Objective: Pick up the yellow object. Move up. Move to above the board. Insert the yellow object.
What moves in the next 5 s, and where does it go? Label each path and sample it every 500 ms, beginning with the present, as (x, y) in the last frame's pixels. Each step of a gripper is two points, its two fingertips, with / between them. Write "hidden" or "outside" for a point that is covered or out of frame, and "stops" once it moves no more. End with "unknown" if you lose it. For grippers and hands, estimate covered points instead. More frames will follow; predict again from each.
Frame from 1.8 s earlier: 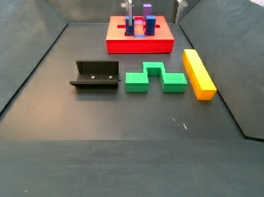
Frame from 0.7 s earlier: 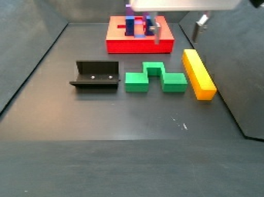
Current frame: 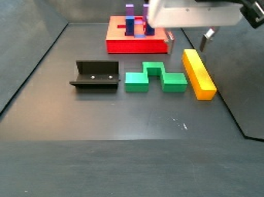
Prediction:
yellow rectangular bar: (198, 74) (198, 74) (198, 74) (198, 74) (198, 74) (198, 74) (198, 74) (199, 71) (201, 61) (204, 50) (213, 27)
gripper: (168, 51)/(199, 50) (176, 56)/(206, 55) (180, 63)/(209, 61) (180, 67)/(208, 65) (180, 72)/(207, 70) (181, 75)/(207, 72) (188, 73)/(200, 72) (187, 71)/(199, 70) (185, 70)/(197, 69) (186, 63)/(198, 62) (197, 26)/(212, 25)

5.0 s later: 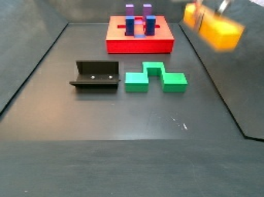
yellow rectangular bar: (213, 27) hidden hidden hidden hidden hidden hidden (135, 4) (137, 10) stops
gripper: (197, 26)/(212, 25) outside outside outside outside outside outside outside (132, 8)/(142, 9) stops

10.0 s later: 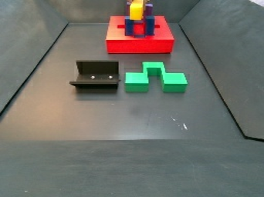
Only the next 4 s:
yellow rectangular bar: (137, 8) (137, 8) (137, 8) (138, 7) (138, 7) (140, 8) (140, 13) (139, 19) (139, 23)
gripper: (132, 8)/(142, 8) (132, 8)/(142, 9) (133, 9)/(143, 9) (133, 9)/(143, 9) (133, 3)/(143, 4) (134, 10)/(144, 10) (134, 14)/(144, 13) (133, 22)/(143, 21) (133, 25)/(142, 24)

